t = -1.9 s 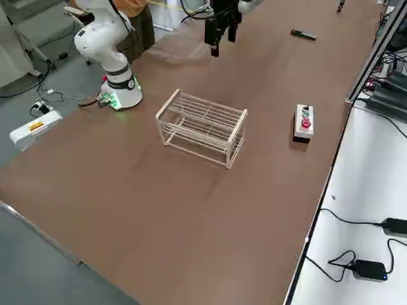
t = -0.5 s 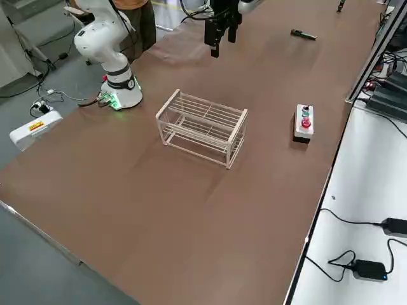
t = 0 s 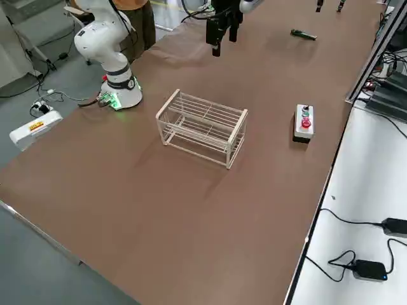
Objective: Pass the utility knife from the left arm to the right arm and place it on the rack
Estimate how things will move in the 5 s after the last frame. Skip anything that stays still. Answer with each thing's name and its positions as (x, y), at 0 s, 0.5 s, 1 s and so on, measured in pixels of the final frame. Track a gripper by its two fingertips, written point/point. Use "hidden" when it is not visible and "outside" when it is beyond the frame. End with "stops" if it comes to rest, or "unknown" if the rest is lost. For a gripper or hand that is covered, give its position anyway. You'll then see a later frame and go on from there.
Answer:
green and black utility knife: (303, 35) (303, 35) (303, 35) (303, 35) (303, 35) (303, 35) (307, 30) (310, 26) (312, 18) (304, 7) hidden
left gripper: (216, 55)/(233, 41) (217, 56)/(233, 41) (216, 56)/(233, 42) (215, 57)/(232, 42) (215, 57)/(232, 42) (216, 56)/(233, 42) (216, 54)/(232, 40) (217, 52)/(232, 38) (226, 47)/(234, 31) (250, 28)/(242, 16) outside
right gripper: (317, 12)/(320, 5) (313, 24)/(316, 17) (310, 33)/(312, 26) (308, 36)/(310, 30) (307, 38)/(309, 33) (307, 37)/(308, 34) (311, 33)/(312, 30) (315, 29)/(316, 26) (318, 21)/(319, 17) (311, 11)/(312, 8) outside

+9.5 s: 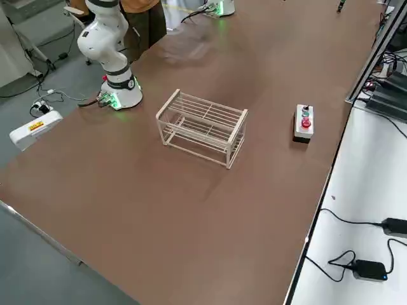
green and black utility knife: hidden hidden hidden (223, 88) (220, 95) (218, 103) (216, 110) (214, 112) stops
left gripper: outside outside outside (218, 89)/(223, 85) (216, 96)/(220, 92) (213, 103)/(217, 99) (211, 111)/(214, 106) (208, 114)/(212, 109) (206, 116)/(212, 109) (205, 117)/(215, 105) (206, 107)/(217, 92)

